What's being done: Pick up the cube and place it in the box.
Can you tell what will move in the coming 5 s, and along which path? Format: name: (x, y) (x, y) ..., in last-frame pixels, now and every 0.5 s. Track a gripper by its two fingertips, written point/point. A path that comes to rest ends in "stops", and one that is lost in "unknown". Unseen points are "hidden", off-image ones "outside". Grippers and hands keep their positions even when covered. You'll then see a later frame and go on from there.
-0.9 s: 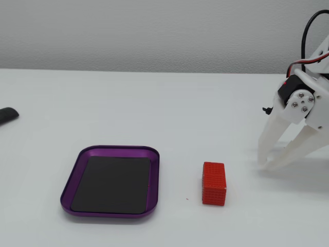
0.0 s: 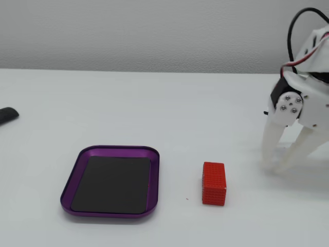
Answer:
red block: (214, 184) (214, 184) (214, 184) (215, 184) (216, 178) (210, 143) (167, 98) (133, 133) (132, 150) (116, 171) (107, 179)
white robot gripper: (267, 168)/(276, 172) (240, 167)/(270, 176) (213, 167)/(264, 179) (193, 171)/(260, 185) (195, 181)/(253, 191) (191, 147)/(222, 161) (151, 94)/(168, 117) (117, 135)/(139, 151) (114, 154)/(140, 167) (104, 151)/(141, 168) (134, 46)/(169, 89)

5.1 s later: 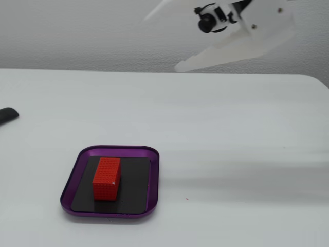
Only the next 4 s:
white robot gripper: (143, 21)/(176, 69) (206, 104)/(234, 137) (229, 143)/(263, 166) (245, 157)/(269, 171) (260, 165)/(269, 171) (263, 167)/(269, 171) stops

